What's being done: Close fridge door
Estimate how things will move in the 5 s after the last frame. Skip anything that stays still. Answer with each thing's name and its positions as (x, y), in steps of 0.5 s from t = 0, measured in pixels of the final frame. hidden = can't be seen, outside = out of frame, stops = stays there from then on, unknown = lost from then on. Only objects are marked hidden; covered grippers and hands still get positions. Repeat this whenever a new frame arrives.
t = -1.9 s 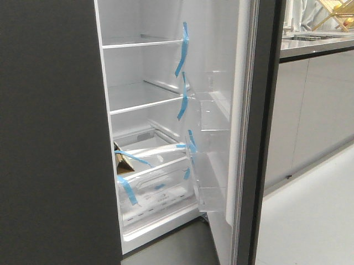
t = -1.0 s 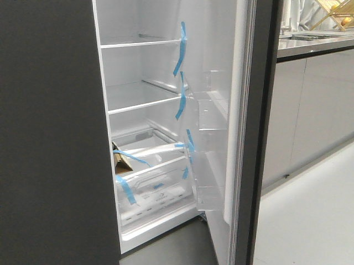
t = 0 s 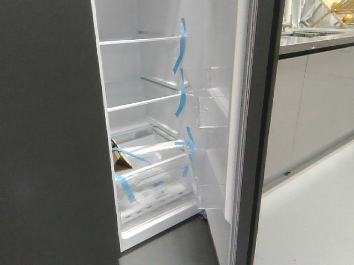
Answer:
dark gray fridge door: (233, 126) (240, 127) (235, 127) (224, 128) (227, 129) (239, 130) (257, 131) (274, 132) (280, 132) stops

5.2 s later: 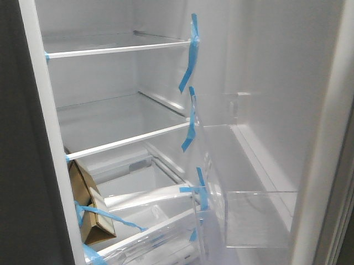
dark gray fridge door: (281, 132) (281, 132) (281, 132) (281, 132) (281, 132) (281, 132) (275, 132) (241, 132) (211, 132) (185, 131) (169, 130)

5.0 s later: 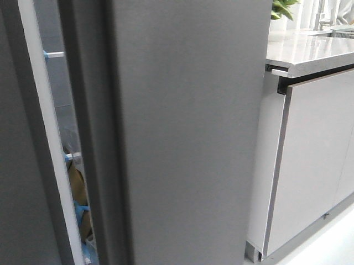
dark gray fridge door: (169, 130) (148, 130) (146, 130) stops

